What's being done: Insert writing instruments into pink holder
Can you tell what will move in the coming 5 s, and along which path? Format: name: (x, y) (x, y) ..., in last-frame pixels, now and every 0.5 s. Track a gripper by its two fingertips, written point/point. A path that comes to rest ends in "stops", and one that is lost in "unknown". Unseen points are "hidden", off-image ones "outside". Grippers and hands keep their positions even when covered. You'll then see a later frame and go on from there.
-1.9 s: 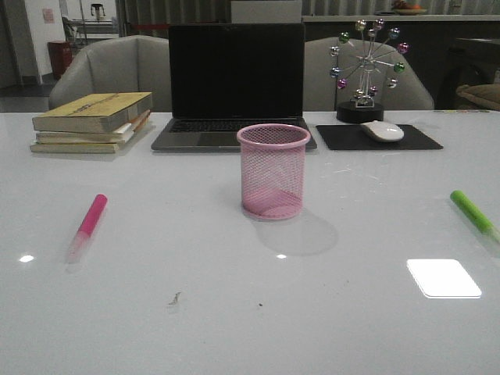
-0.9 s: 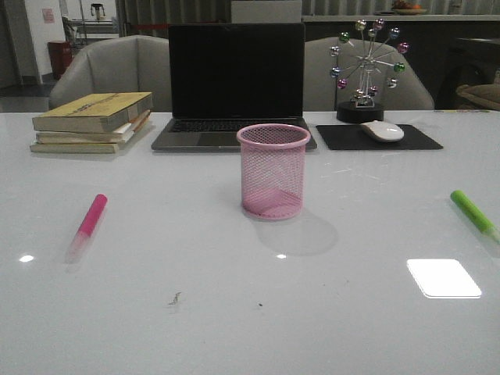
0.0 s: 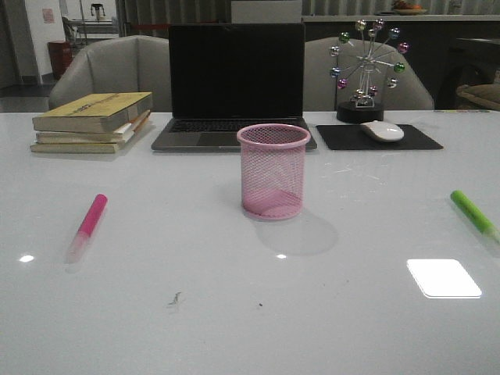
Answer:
green highlighter pen: (477, 217) (477, 217) (477, 217) (477, 217) (477, 217) (477, 217) (477, 217) (478, 217) (478, 218) (478, 219) (463, 166)
robot's right gripper: outside outside outside outside outside (486, 116)/outside (465, 172)/outside (452, 209)/(486, 210) (446, 212)/(479, 212) (447, 212)/(470, 213) (435, 168)/(457, 169)

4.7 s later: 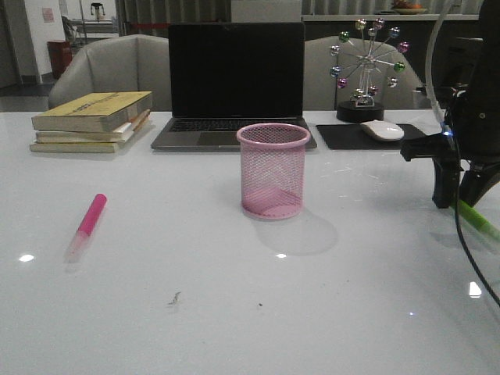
green highlighter pen: (477, 220) (453, 135) (378, 118) (303, 101) (270, 119) (266, 159) stops
robot's left gripper: outside outside outside outside outside outside outside outside outside outside (54, 94)/(94, 87)
robot's right gripper: (445, 209)/(468, 209) (423, 109)/(444, 109) outside (274, 4)/(295, 7) (259, 81)/(279, 82) (255, 71)/(282, 72) outside outside outside outside outside

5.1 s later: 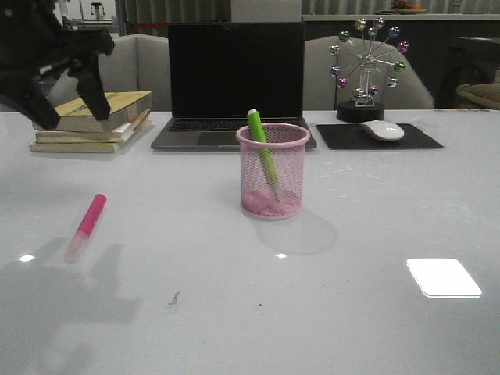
pink highlighter pen: (87, 227) (87, 227) (87, 227) (77, 230) (118, 148) (197, 31) (270, 29) (277, 104) (277, 126) (274, 152) (274, 152)
robot's left gripper: (62, 115)/(101, 108) (84, 191)/(122, 185) (82, 212)/(119, 209) (89, 219)/(105, 218) (130, 180)/(144, 180) outside outside (284, 78)/(299, 78) (286, 81)/(317, 82) outside outside

